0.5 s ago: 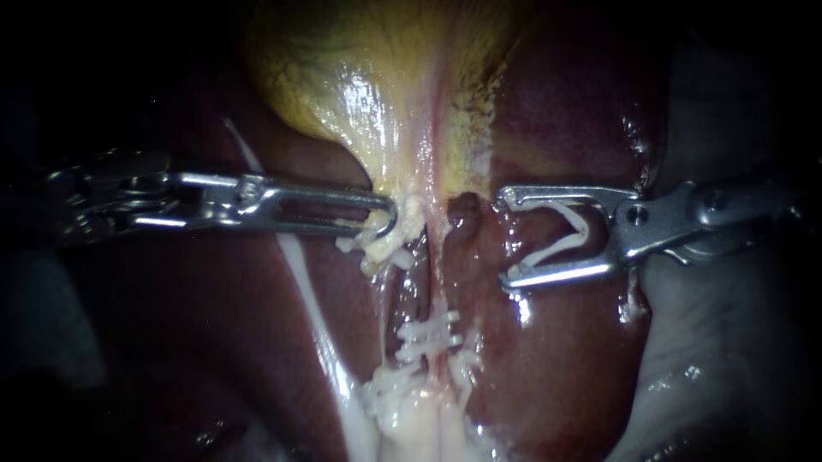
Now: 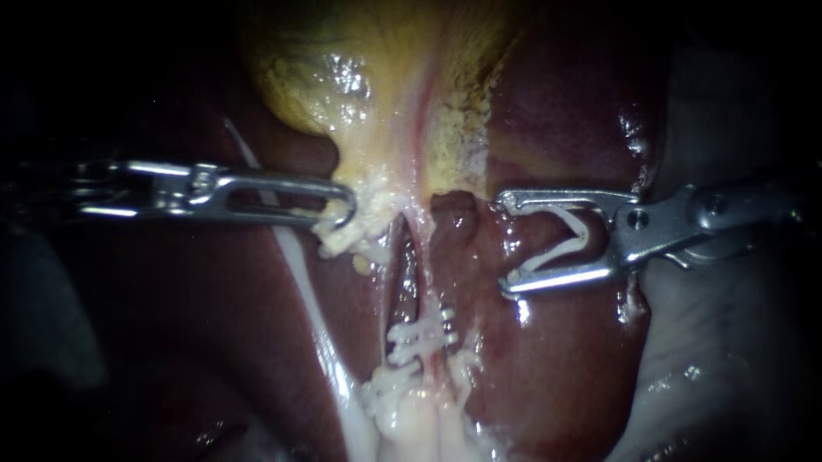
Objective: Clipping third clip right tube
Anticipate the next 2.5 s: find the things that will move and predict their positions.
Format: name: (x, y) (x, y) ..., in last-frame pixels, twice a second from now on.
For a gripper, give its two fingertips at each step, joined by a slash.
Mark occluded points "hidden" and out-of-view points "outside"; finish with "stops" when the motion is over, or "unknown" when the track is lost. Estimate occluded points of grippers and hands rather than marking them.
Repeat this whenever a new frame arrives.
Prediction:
white surgical clip: (548, 239) (533, 237) (464, 266) (401, 294) (384, 299) (389, 248)
left gripper: (356, 203)/(352, 216) (308, 177)/(304, 191) stops
right gripper: (498, 200)/(502, 287) (483, 196)/(485, 285) (421, 232)/(417, 307) (361, 266)/(353, 330) (339, 275)/(338, 335) (339, 222)/(340, 277)

